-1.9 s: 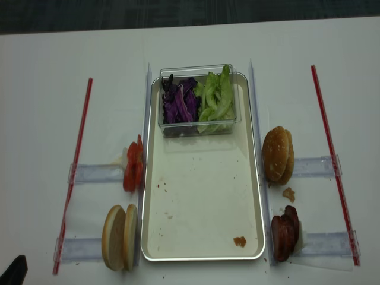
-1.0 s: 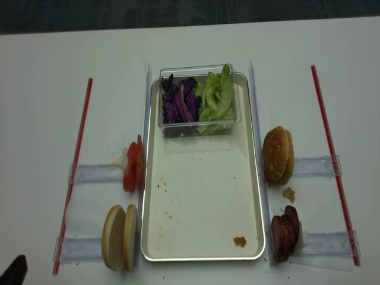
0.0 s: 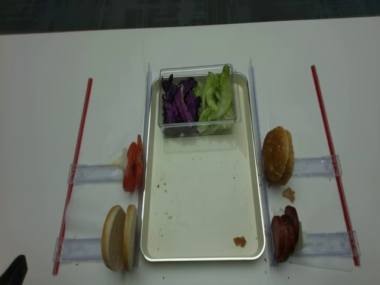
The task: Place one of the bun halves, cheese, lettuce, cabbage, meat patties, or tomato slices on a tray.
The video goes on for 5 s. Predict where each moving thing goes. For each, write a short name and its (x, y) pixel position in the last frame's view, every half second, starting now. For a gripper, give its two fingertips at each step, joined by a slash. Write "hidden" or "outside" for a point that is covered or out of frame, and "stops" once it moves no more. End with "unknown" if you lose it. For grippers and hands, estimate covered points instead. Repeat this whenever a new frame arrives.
robot's left gripper: outside outside outside outside/(1, 259) outside/(7, 258) outside/(8, 258) (3, 238)/(33, 237) (27, 239)/(55, 236) (67, 239)/(93, 241) (111, 225)/(132, 226) (114, 225)/(135, 226)

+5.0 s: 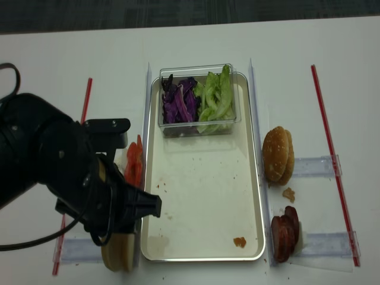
plain bun half: (129, 237) (129, 237) (129, 237) (129, 238) (127, 238) (126, 239) (126, 240) (128, 231) (134, 213) (148, 198) (163, 189)
robot's left gripper: (113, 224)/(134, 225) (113, 221)/(133, 222) (113, 226)/(133, 228) (114, 228)/(129, 230) (117, 228)/(124, 229) (118, 229)/(121, 229) (116, 232)/(119, 232) (115, 224)/(117, 224) (117, 215)/(119, 215) (142, 187)/(144, 187) (167, 191)/(168, 191)

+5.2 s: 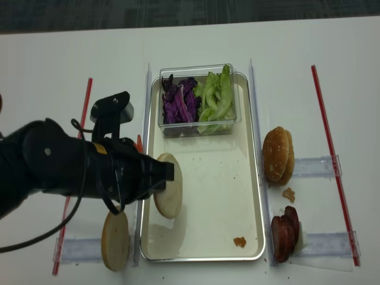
plain bun half: (168, 186) (186, 194) (194, 199) (198, 202) (201, 205) (205, 207) (207, 210) stops
robot's left gripper: (169, 184)/(171, 184) (190, 193)/(191, 193) (200, 199)/(201, 198) (200, 202)/(201, 202) (195, 202)/(206, 199) (193, 202)/(208, 197) (203, 196)/(219, 192) (194, 195)/(212, 195) (162, 189)/(181, 191) (146, 163)/(165, 167) (127, 156)/(146, 162)

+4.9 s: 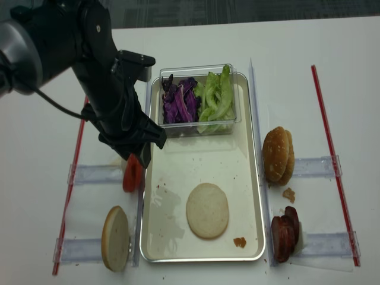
robot's left gripper: (127, 156)/(147, 162) (95, 142)/(115, 147) (22, 122)/(44, 124) (12, 133)/(35, 133) (0, 161)/(25, 161) outside/(15, 184) outside/(11, 222) outside/(11, 246) outside/(14, 251) outside/(9, 251) outside/(0, 252)

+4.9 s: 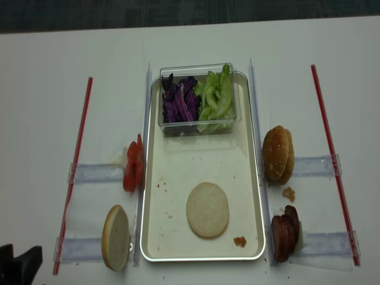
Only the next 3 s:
robot's left gripper: outside/(2, 252) outside outside outside outside stops

